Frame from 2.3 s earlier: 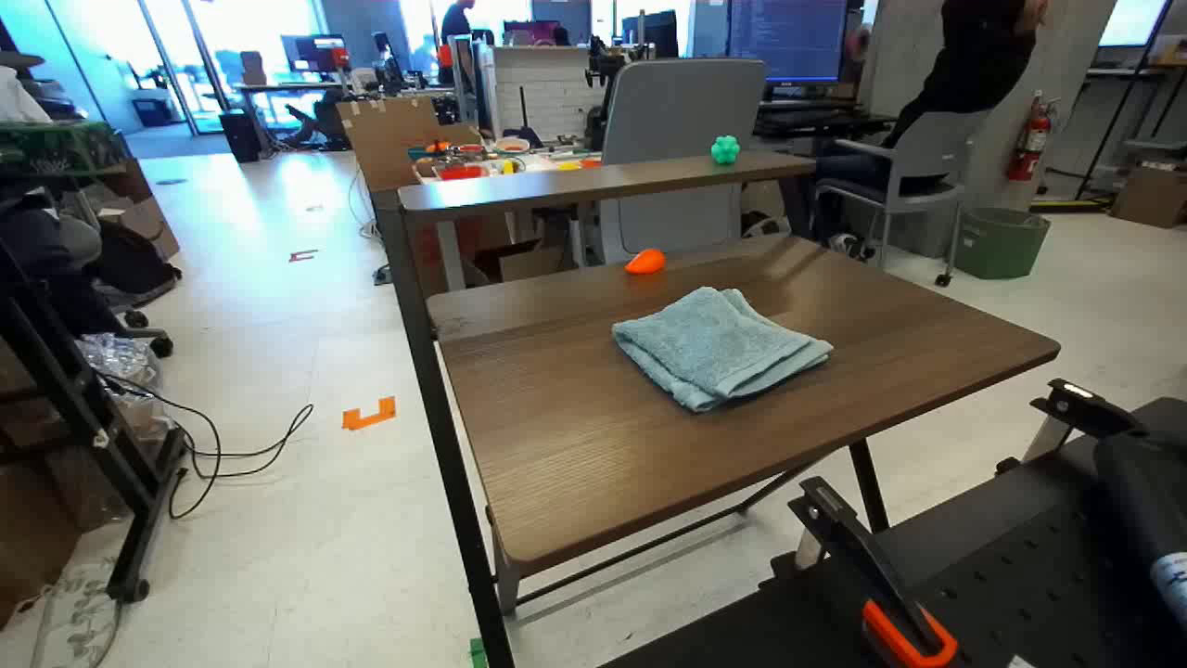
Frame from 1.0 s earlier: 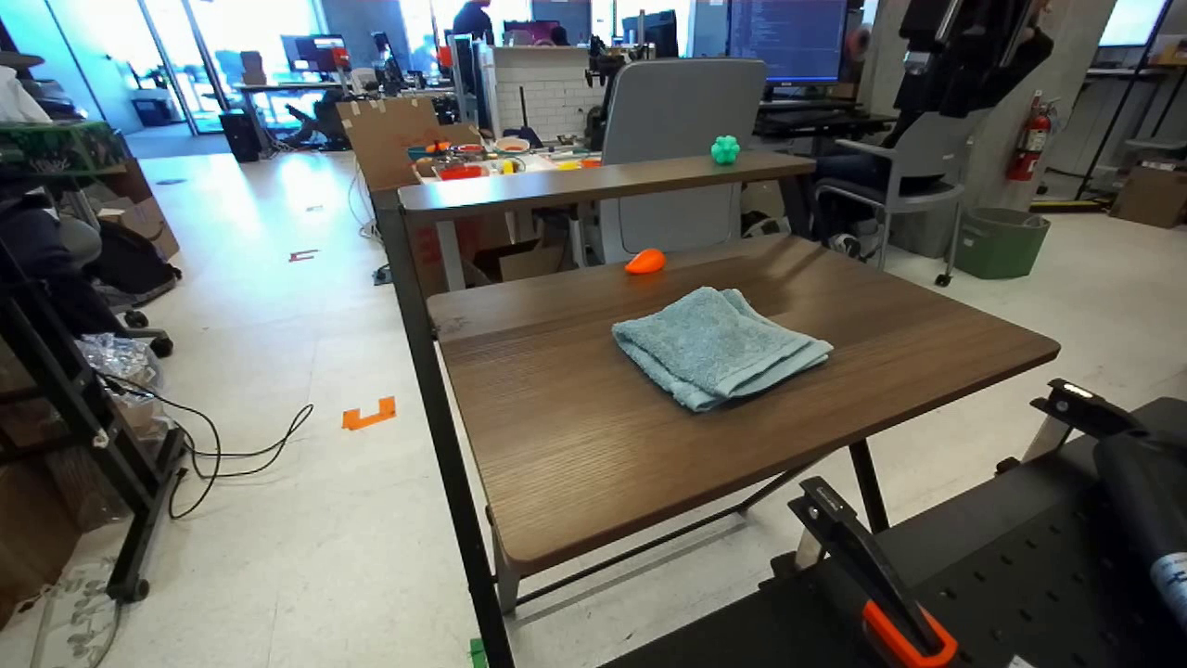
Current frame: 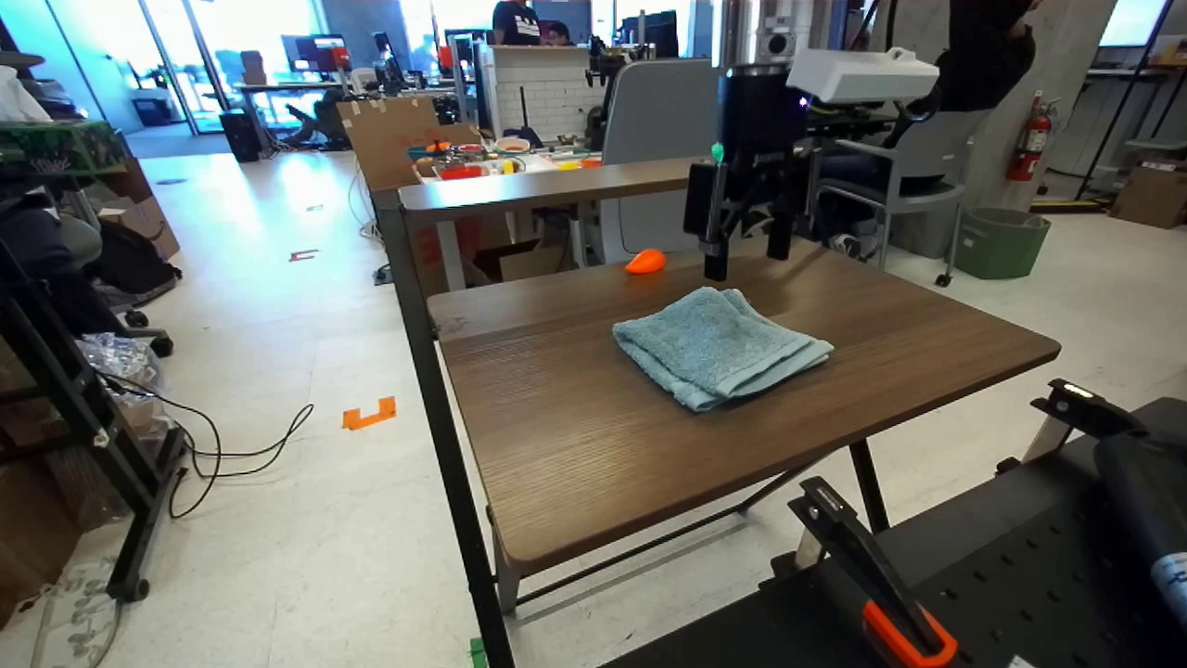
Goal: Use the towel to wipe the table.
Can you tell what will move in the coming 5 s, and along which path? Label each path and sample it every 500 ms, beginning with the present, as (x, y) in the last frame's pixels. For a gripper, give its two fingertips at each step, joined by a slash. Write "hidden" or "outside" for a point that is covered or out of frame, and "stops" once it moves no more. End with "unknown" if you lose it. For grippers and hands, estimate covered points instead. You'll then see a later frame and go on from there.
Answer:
light blue folded towel: (720, 347) (720, 347) (720, 347) (720, 347) (714, 351) (724, 340) (730, 325) (627, 370) (573, 380) (618, 335) (625, 366)
gripper: (776, 257)/(719, 278) (779, 270)/(723, 291) (762, 302)/(705, 327) (745, 335)/(686, 360) (740, 343)/(679, 363) (750, 340)/(686, 354) (760, 339)/(695, 343) (657, 371)/(589, 393) (597, 372)/(532, 409) (638, 333)/(578, 356) (661, 344)/(608, 375)

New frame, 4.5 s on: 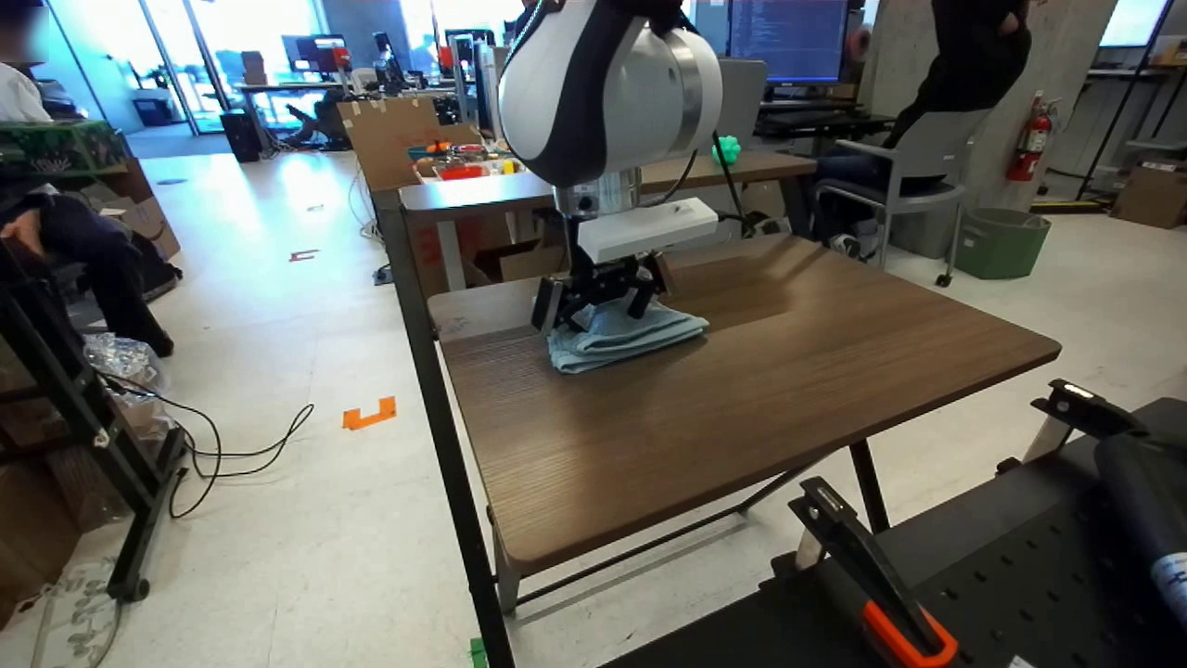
light blue folded towel: (621, 332) (626, 369) (630, 405) (684, 395) (746, 377) (798, 362) (736, 390) (796, 376) (827, 363) (877, 346) (922, 331)
gripper: (640, 332)/(580, 355) (665, 346)/(612, 377) (665, 387)/(623, 435) (640, 407)/(596, 461) (768, 358)/(719, 390) (827, 366)/(765, 390) (754, 391)/(690, 424) (831, 378)/(756, 401) (843, 373)/(766, 391) (862, 348)/(783, 359) (950, 336)/(864, 342)

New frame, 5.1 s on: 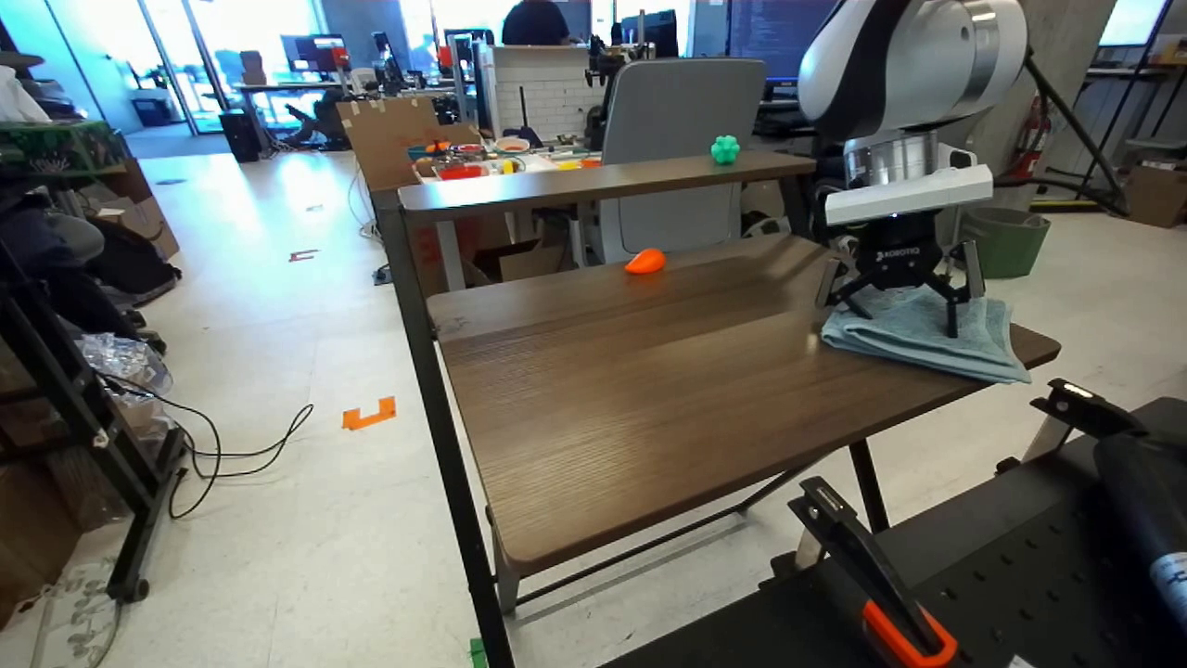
light blue folded towel: (926, 330) (917, 326) (907, 288) (869, 274) (843, 266) (838, 267) (838, 267) (838, 267) (838, 267) (836, 269) (814, 275)
gripper: (951, 336)/(865, 342) (940, 332)/(857, 336) (928, 296)/(861, 285) (889, 277)/(834, 258) (805, 269)/(751, 249) (816, 255)/(759, 236) (897, 220)/(833, 207) (893, 233)/(831, 219) (895, 264)/(835, 247) (892, 279)/(832, 262) (861, 299)/(799, 284)

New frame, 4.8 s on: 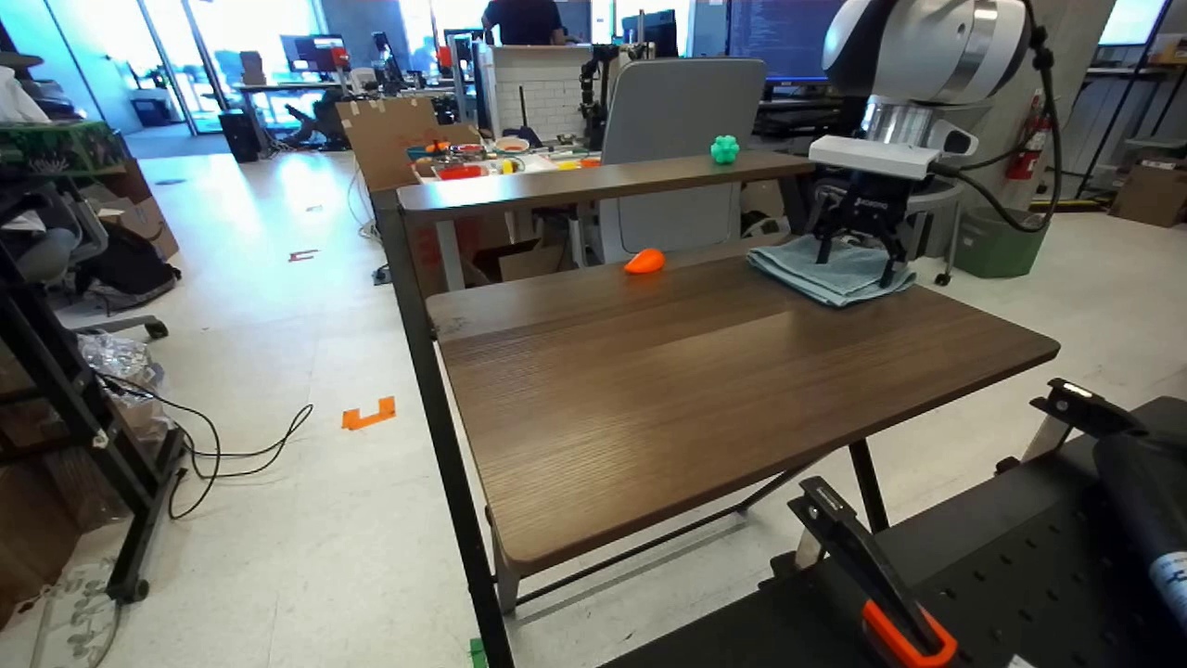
light blue folded towel: (831, 271) (789, 282) (782, 280) (793, 269) (793, 265) (793, 264) (793, 263) (805, 267) (818, 276) (818, 289) (818, 303)
gripper: (883, 286)/(824, 269) (826, 309)/(762, 297) (852, 278)/(791, 267) (881, 279)/(824, 265) (864, 252)/(811, 237) (830, 203)/(777, 189) (814, 266)/(764, 251) (817, 268)/(768, 252) (846, 276)/(786, 267) (824, 307)/(754, 302) (835, 304)/(765, 298)

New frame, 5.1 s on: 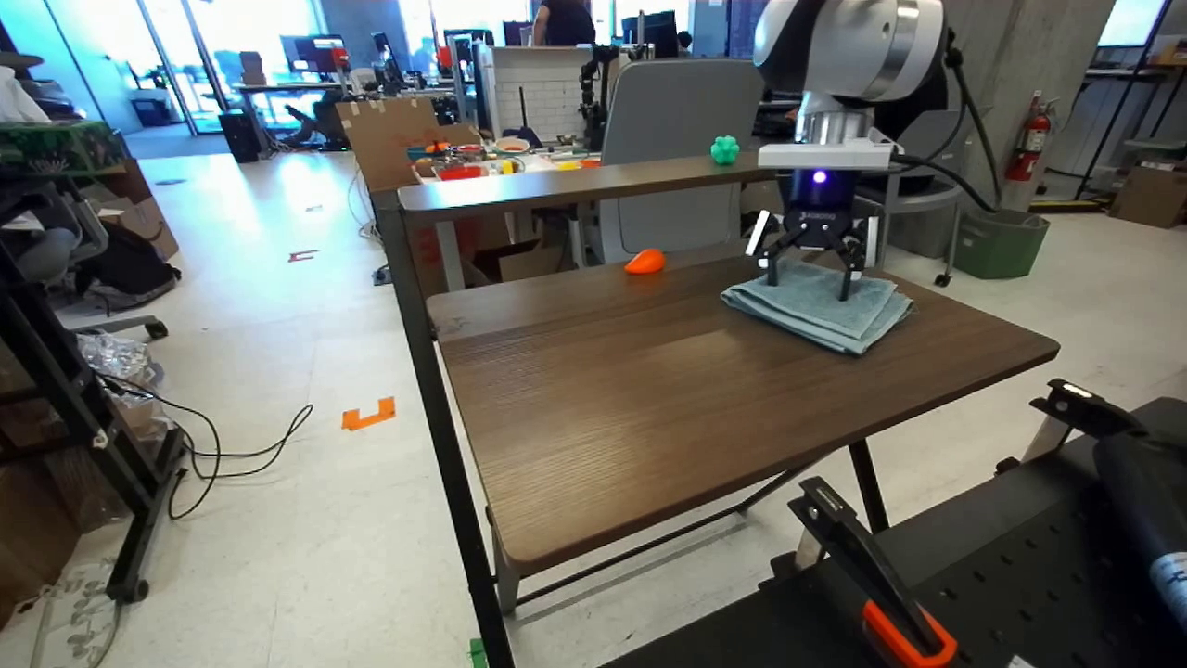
light blue folded towel: (818, 304) (843, 296) (813, 304) (794, 302) (799, 292) (799, 289) (799, 289) (774, 298) (727, 314) (697, 326) (680, 330)
gripper: (843, 300)/(775, 293) (889, 287)/(824, 275) (848, 310)/(780, 306) (825, 311)/(757, 310) (827, 286)/(764, 281) (826, 286)/(764, 280) (826, 282)/(766, 277) (809, 285)/(749, 293) (740, 308)/(675, 323) (718, 320)/(654, 337) (684, 330)/(620, 348)

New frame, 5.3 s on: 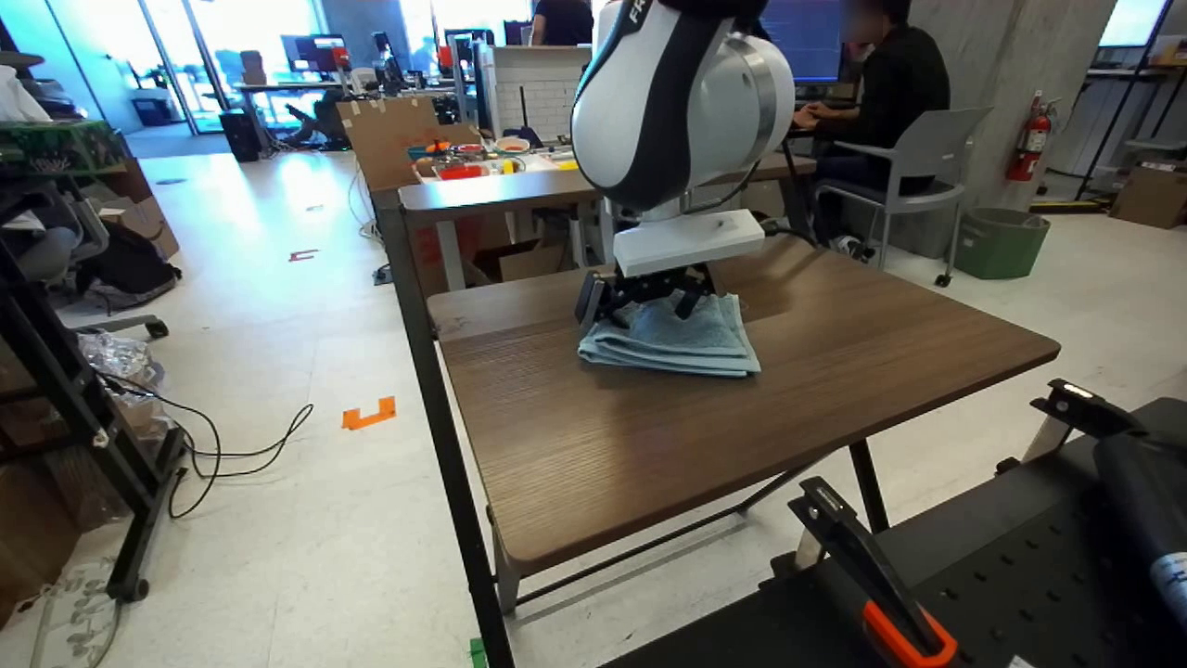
light blue folded towel: (671, 332) (638, 322) (605, 312) (574, 319) (546, 337) (568, 344) (688, 332) (771, 323) (791, 316) (811, 310) (836, 302)
gripper: (685, 329)/(621, 347) (668, 333)/(602, 341) (610, 320)/(545, 317) (626, 303)/(566, 291) (573, 318)/(507, 312) (579, 342)/(507, 346) (727, 314)/(659, 314) (801, 320)/(728, 319) (804, 323)/(731, 321) (804, 326)/(735, 323) (889, 306)/(824, 302)

